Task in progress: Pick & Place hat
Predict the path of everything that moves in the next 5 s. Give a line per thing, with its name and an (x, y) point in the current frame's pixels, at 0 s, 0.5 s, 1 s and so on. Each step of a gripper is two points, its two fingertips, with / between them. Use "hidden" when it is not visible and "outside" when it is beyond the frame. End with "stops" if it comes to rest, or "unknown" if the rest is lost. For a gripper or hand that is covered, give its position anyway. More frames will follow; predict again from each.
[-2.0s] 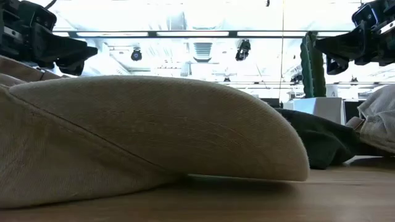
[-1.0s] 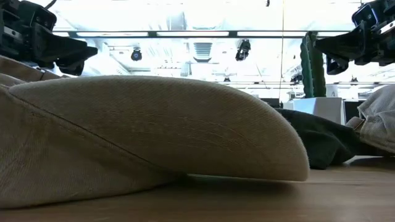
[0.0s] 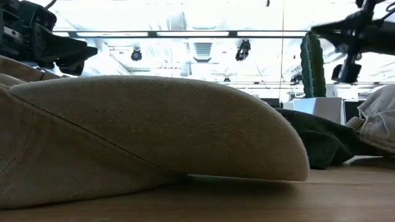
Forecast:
beige baseball cap: (376, 120) (376, 120) (376, 120) (376, 120) (343, 134) (335, 136) (333, 136) (324, 134) (306, 129) (277, 78) (246, 39)
robot's right gripper: (310, 30)/(310, 30) (343, 72)/(343, 72) outside outside (393, 141)/outside outside outside (379, 112)/outside (322, 109)/(337, 119) (314, 66)/(315, 66) outside

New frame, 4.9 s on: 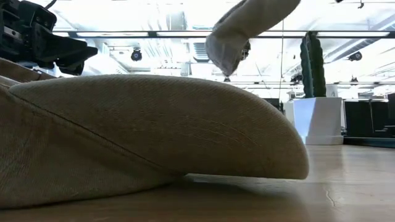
beige baseball cap: (133, 137) (133, 137) (133, 137) (133, 137) (133, 137) (133, 137) (133, 137) (133, 137) (131, 134) (153, 84) (199, 36)
beige baseball cap: (248, 28) (239, 86) (235, 117) (235, 118) (235, 118) (235, 118) (235, 118) (235, 118) hidden hidden (235, 118)
robot's right gripper: outside (246, 61)/(246, 61) (237, 99)/(240, 100) (240, 65)/(249, 72) (265, 59)/(268, 76) (271, 27)/(258, 65) (262, 14)/(222, 53) (181, 58)/(181, 83) (166, 149)/(178, 139) (191, 82)/(192, 83) outside

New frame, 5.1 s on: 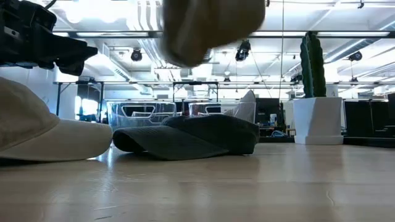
beige baseball cap: (210, 26) (231, 79) (231, 89) (231, 99) (231, 110) (224, 106) (221, 106) (217, 107) (221, 107) (232, 107) (236, 111)
beige baseball cap: (235, 118) (235, 118) (236, 121) (238, 123) stops
clear plastic bin: (223, 124) (223, 124) (226, 124) (230, 124) (233, 125) stops
robot's left gripper: (93, 55)/(85, 51) (93, 55)/(85, 51) (93, 55)/(85, 51) (93, 55)/(85, 51) (92, 21)/(84, 8) (99, 39)/(96, 26) (103, 62)/(104, 46) (111, 72)/(116, 58) (92, 98)/(98, 89) stops
robot's right gripper: outside (238, 45)/(238, 46) (218, 84)/(218, 84) (224, 99)/(226, 100) (225, 98)/(228, 100) (220, 87)/(230, 93) (227, 80)/(239, 86) (204, 38)/(215, 50) (150, 40)/(162, 54) (197, 87)/(209, 90) (225, 94)/(234, 92)

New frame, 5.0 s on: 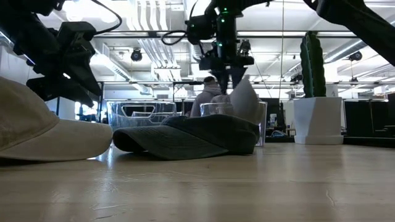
beige baseball cap: (236, 111) (244, 115) stops
dark green baseball cap: (189, 138) (190, 138) (190, 138) (190, 138) (202, 138) (219, 134) (230, 118) (213, 70) (173, 37) (152, 70) (147, 93)
robot's left gripper: (95, 96)/(100, 87) (110, 70)/(113, 55) (108, 77)/(98, 74) (122, 96)/(113, 104) (128, 119)/(120, 131) (165, 112)/(163, 125) (193, 100)/(193, 101) (171, 44)/(171, 44) outside (123, 57)/(124, 57) (134, 76)/(134, 76)
robot's right gripper: (225, 94)/(234, 92) (245, 109)/(251, 104) (228, 92)/(235, 89) (228, 83)/(235, 81) (227, 83)/(234, 81) (225, 83)/(232, 81) (225, 82)/(231, 80) (225, 45)/(233, 47) (226, 31)/(234, 34) (234, 30)/(242, 32) (233, 30)/(241, 33)

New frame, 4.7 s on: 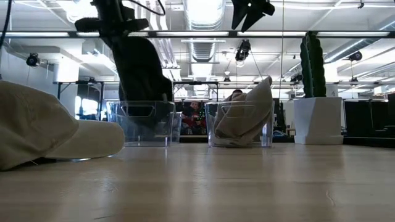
beige baseball cap: (49, 127) (49, 127) (49, 127) (49, 127) (49, 127) (70, 129) (95, 131) (120, 134) (143, 134) (164, 136) (179, 126)
dark green baseball cap: (143, 83) (149, 100) (154, 116) (156, 120) stops
dark green baseball cap: hidden hidden hidden hidden hidden hidden hidden (37, 147) (57, 144) (70, 146) (96, 142)
robot's left gripper: (123, 56)/(123, 56) (139, 87)/(140, 87) (148, 91)/(156, 93) (153, 52)/(159, 52) (102, 38)/(102, 34) (10, 90)/(18, 91) (39, 157)/(37, 156) (108, 137)/(103, 140) (133, 134)/(131, 136) (151, 149)/(150, 152) (170, 125)/(172, 126)
robot's right gripper: (233, 29)/(241, 32) (234, 33)/(243, 36) (236, 36)/(244, 38) (240, 37)/(248, 39) (234, 29)/(241, 39) (199, 31)/(207, 54) (201, 74)/(213, 95) (202, 78)/(215, 103) (220, 117)/(237, 136) (216, 112)/(229, 132) (212, 87)/(219, 104)

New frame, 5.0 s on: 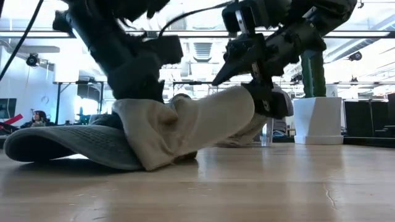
beige baseball cap: (179, 126) (191, 75) (227, 68) (239, 93) (239, 112) (242, 108) stops
dark green baseball cap: (96, 142) (102, 142) (106, 141) (106, 141) (106, 141) (106, 141) (106, 141) (110, 140) (118, 138) (125, 128) (113, 109)
robot's left gripper: (170, 125)/(172, 126) (131, 79)/(134, 75) (134, 41)/(140, 33) (135, 47)/(140, 39) (136, 47)/(141, 39) (90, 89)/(92, 81) (15, 113)/(15, 103) outside (44, 142)/(64, 121) (75, 112)/(86, 95) (90, 48)/(90, 48)
robot's right gripper: (212, 87)/(219, 104) (221, 38)/(221, 39) (253, 29)/(253, 30) (250, 60)/(250, 60) (249, 107)/(249, 108) (245, 80)/(252, 84) (233, 47)/(238, 56) (178, 81)/(185, 92) (167, 132)/(177, 145) (138, 111)/(148, 127) (144, 54)/(150, 70)

